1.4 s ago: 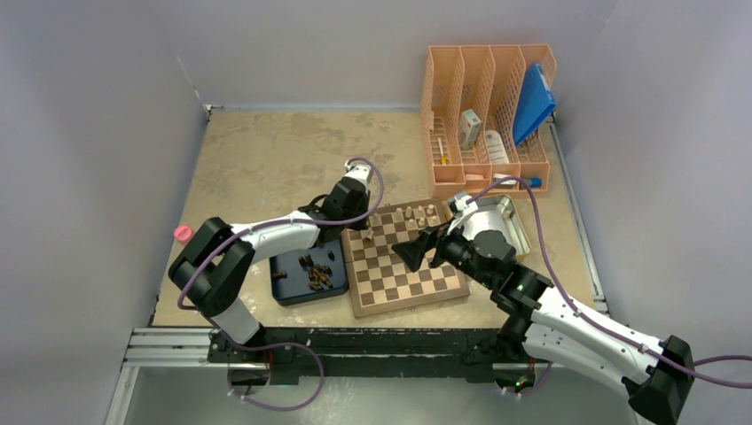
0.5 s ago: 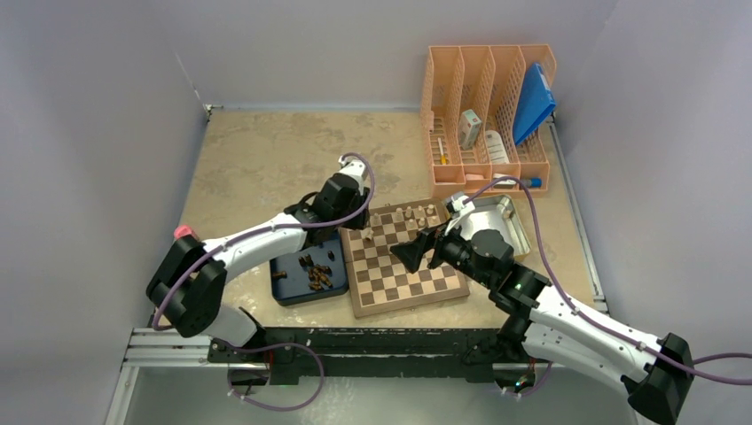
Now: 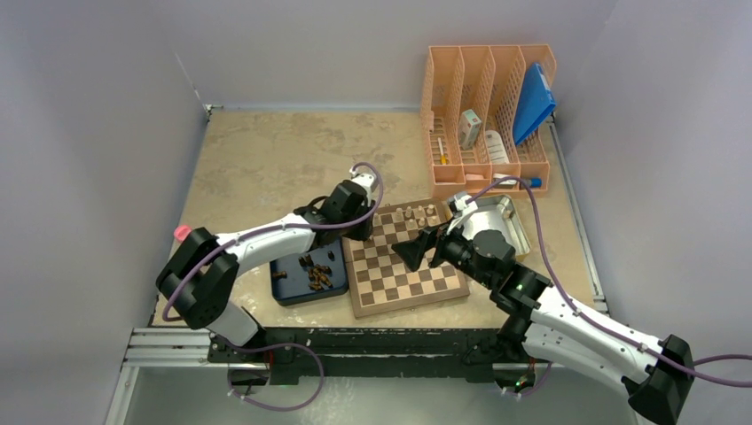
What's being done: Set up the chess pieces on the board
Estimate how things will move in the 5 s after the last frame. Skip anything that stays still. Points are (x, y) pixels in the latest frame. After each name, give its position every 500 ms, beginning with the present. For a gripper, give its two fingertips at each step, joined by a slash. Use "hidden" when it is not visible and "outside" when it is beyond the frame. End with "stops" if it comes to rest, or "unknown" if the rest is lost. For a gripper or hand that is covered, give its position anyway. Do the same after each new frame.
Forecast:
light wooden chess piece: (368, 235) hidden hidden hidden (385, 244) (387, 248) (387, 249) (390, 250) (402, 247) stops
robot's left gripper: (365, 228)/(372, 230) (365, 236)/(373, 238) (368, 235)/(372, 236) (374, 242)/(378, 244) (381, 245)/(384, 248) (385, 248)/(387, 252) (385, 248)/(387, 252) (382, 243)/(389, 253) (357, 226)/(377, 234) (323, 209)/(347, 211) (310, 220)/(335, 224)
robot's right gripper: (393, 244)/(418, 231) (393, 244)/(418, 231) (393, 244)/(418, 231) (391, 242)/(417, 235) (397, 233)/(402, 232) (386, 243)/(391, 242) (385, 248)/(387, 247) (389, 244)/(390, 244) (406, 219)/(408, 219) (406, 221)/(408, 220) (395, 227)/(397, 227)

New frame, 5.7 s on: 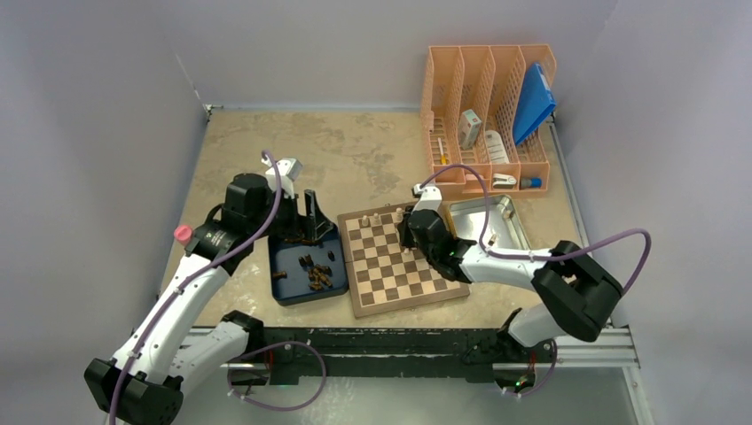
light wooden chess piece: (407, 247) (407, 247) (407, 247) (407, 247) (407, 247) (407, 247) hidden hidden hidden (391, 245) (375, 243)
robot's left gripper: (306, 219)/(331, 224) (306, 219)/(331, 225) (307, 220)/(332, 225) (308, 220)/(333, 226) (308, 220)/(333, 225) (307, 219)/(332, 225) (306, 217)/(331, 224) (306, 217)/(330, 224) (307, 217)/(330, 223) (321, 217)/(340, 228) (354, 223)/(354, 247)
robot's right gripper: (399, 225)/(401, 225) (400, 225)/(402, 225) (399, 223)/(402, 223) (399, 224)/(404, 224) (396, 224)/(404, 224) (397, 224)/(406, 223) (399, 237)/(409, 237) (401, 241)/(409, 241) (398, 249)/(405, 249) (390, 250)/(393, 249) (374, 248)/(377, 247)

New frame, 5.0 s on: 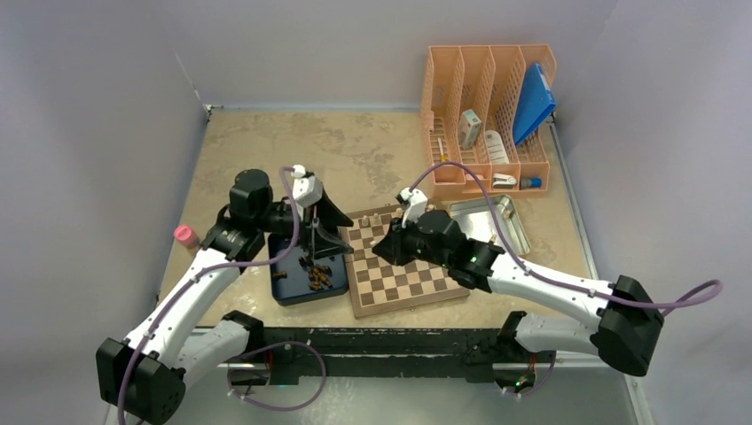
light wooden chess piece: (375, 243) (368, 254) (361, 265) (356, 272) (361, 264) (367, 254) (369, 237) (370, 220) stops
robot's left gripper: (354, 223)/(354, 248) (354, 240)/(347, 267) (361, 258)/(353, 281) (359, 261)/(354, 277) (358, 266)/(355, 272) (364, 247)/(363, 253) (363, 214)/(365, 218) (364, 213)/(366, 216) (366, 216)/(367, 219) (366, 216)/(368, 220) (346, 214)/(363, 224)
robot's right gripper: (374, 248)/(376, 247) (360, 271)/(361, 269) (357, 272)/(358, 270) (356, 273)/(357, 271) (356, 273)/(356, 271) (376, 242)/(379, 237) (382, 223)/(387, 217) (371, 224)/(377, 218) (370, 224)/(374, 219) (371, 218)/(372, 217) (375, 216)/(377, 215)

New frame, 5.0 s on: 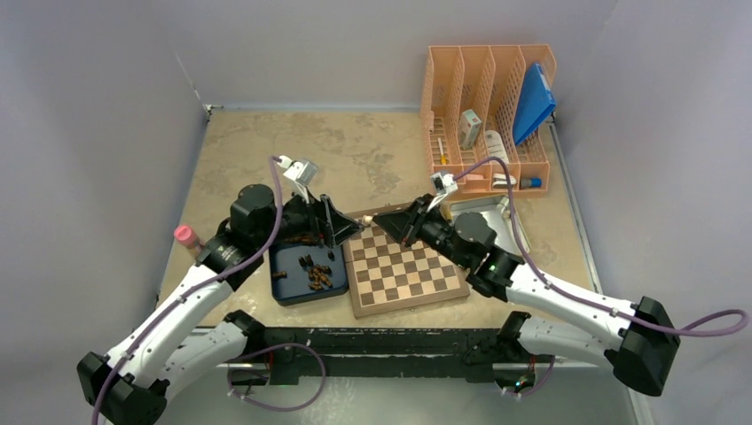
light wooden chess piece: (368, 218) (349, 203) hidden hidden hidden hidden hidden hidden hidden hidden hidden
robot's left gripper: (343, 213)/(363, 225) (305, 209)/(336, 229) (275, 211)/(310, 229) stops
robot's right gripper: (374, 216)/(377, 215) (351, 198)/(355, 198) (350, 209)/(353, 208) (349, 215)/(352, 214) (346, 217)/(349, 216) (347, 220)/(350, 219) (348, 219)/(351, 219) (350, 218)/(353, 218) stops

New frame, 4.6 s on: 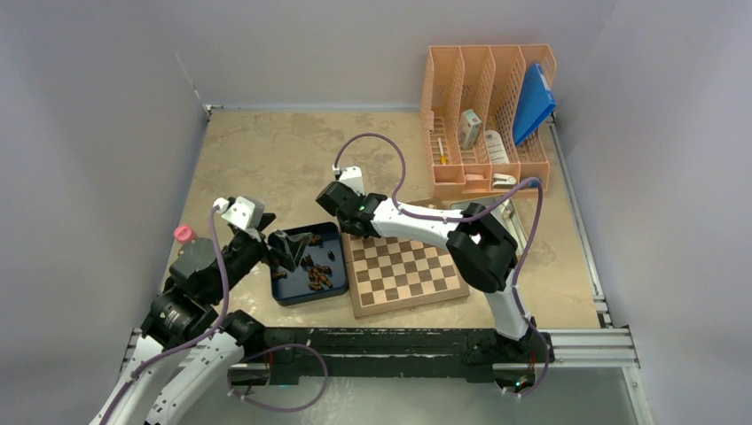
robot's left gripper: (276, 213)/(311, 232) (278, 213)/(313, 232) (284, 216)/(318, 232) (310, 231)/(338, 249) stops
robot's right gripper: (351, 220)/(358, 219) (348, 217)/(358, 215) (357, 198)/(368, 196) (427, 184)/(438, 187) (483, 180)/(493, 188) (496, 200)/(501, 207) (505, 200)/(509, 209) (506, 204)/(510, 213) stops

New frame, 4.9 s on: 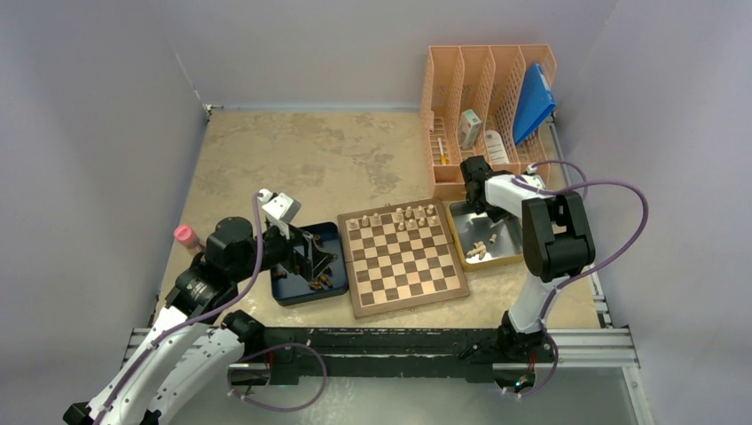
robot's left gripper: (311, 234)/(337, 254) (311, 234)/(336, 254) (310, 234)/(336, 254) (310, 234)/(335, 254) (309, 233)/(334, 254) (308, 233)/(334, 253) (309, 233)/(334, 253) (308, 232)/(334, 253) (304, 230)/(331, 250) (297, 229)/(326, 249) (296, 229)/(325, 249)
robot's right gripper: (506, 208)/(510, 214) (507, 210)/(509, 214) (511, 211)/(513, 217) (511, 211)/(513, 215) (512, 211)/(512, 212) (509, 206)/(510, 207) (492, 193)/(493, 194) (427, 198)/(429, 199) (376, 237)/(378, 236) (354, 233)/(355, 233) (357, 231)/(358, 231)

